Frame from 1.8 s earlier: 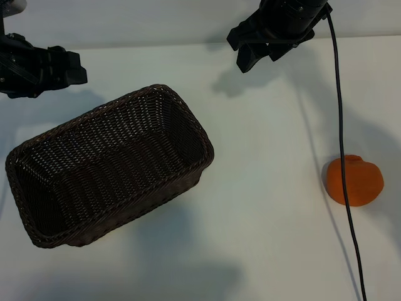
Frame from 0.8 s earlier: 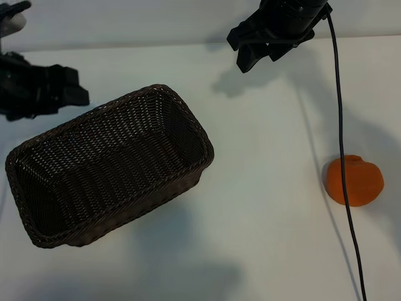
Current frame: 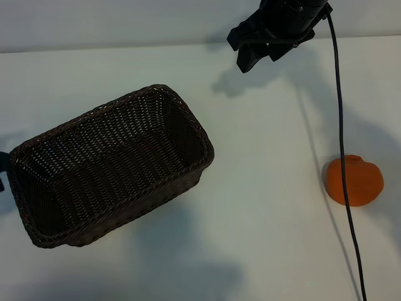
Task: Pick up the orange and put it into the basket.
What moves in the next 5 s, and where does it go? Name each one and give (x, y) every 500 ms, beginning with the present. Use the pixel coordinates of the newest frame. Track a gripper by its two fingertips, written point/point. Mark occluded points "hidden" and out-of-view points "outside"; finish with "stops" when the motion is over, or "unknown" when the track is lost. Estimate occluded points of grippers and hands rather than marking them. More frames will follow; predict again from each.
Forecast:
dark brown wicker basket: (110, 166) (110, 166) (113, 165) (122, 169) (128, 180) (125, 194) (122, 209) (125, 182) (127, 163) (131, 152) (142, 139)
robot's left gripper: outside outside/(30, 182) (31, 205)/(61, 192) (59, 200)/(80, 190) (61, 196)/(81, 188) (58, 199)/(79, 190) (56, 175)/(77, 167) (62, 144)/(81, 136) (59, 127)/(77, 118) (59, 120)/(77, 110) (74, 110)/(90, 99)

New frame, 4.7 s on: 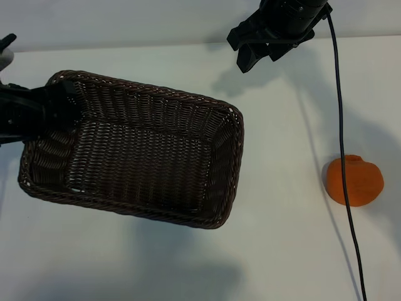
dark brown wicker basket: (133, 149) (149, 132) (157, 126) (162, 129) (166, 131) (172, 133) (177, 134) stops
robot's left gripper: (65, 122)/(82, 111) (81, 109)/(96, 97) (91, 114)/(103, 101) (96, 119)/(108, 106) (97, 120)/(111, 105) (99, 120)/(116, 100) (89, 117)/(110, 101) (72, 119)/(97, 108) (50, 85)/(78, 81) (57, 99)/(85, 95) (57, 96)/(84, 93)
robot's right gripper: (243, 67)/(268, 58) (243, 67)/(268, 58) (243, 67)/(268, 58) (243, 67)/(268, 58) (243, 67)/(268, 58) (243, 67)/(268, 58) (243, 67)/(268, 58) (243, 67)/(268, 58) (243, 67)/(268, 59) (250, 66)/(276, 57) (310, 24)/(343, 12)

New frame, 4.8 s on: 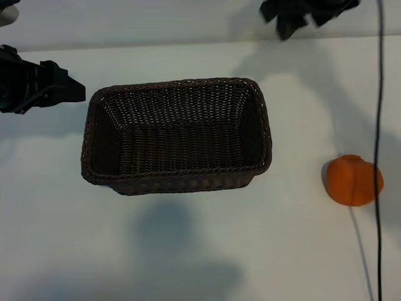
orange: (355, 181) (355, 181) (355, 181) (355, 181) (354, 181) (353, 184) (345, 177) (334, 151) (329, 124) (306, 124) (235, 130)
robot's right gripper: (284, 33)/(314, 22) (356, 74)/(390, 63) (355, 151)/(384, 140) (344, 174)/(371, 162) (334, 181)/(360, 170) (339, 186)/(346, 184) (341, 184)/(343, 183) (343, 133)/(345, 132) (343, 115)/(345, 114) (309, 112)/(311, 112) (228, 117)/(230, 116)

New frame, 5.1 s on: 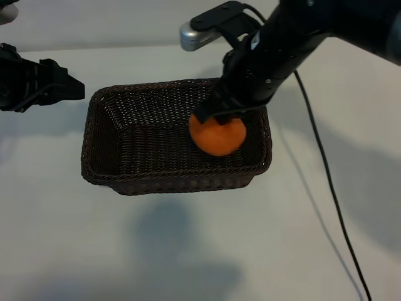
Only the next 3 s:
orange: (217, 131) (214, 142) (209, 149) (201, 153) stops
robot's right gripper: (219, 119)/(221, 118) (210, 130)/(212, 129) (205, 143)/(209, 140) (191, 140)/(219, 124) (236, 115)/(265, 98) (242, 111)/(272, 94) (243, 111)/(273, 94)

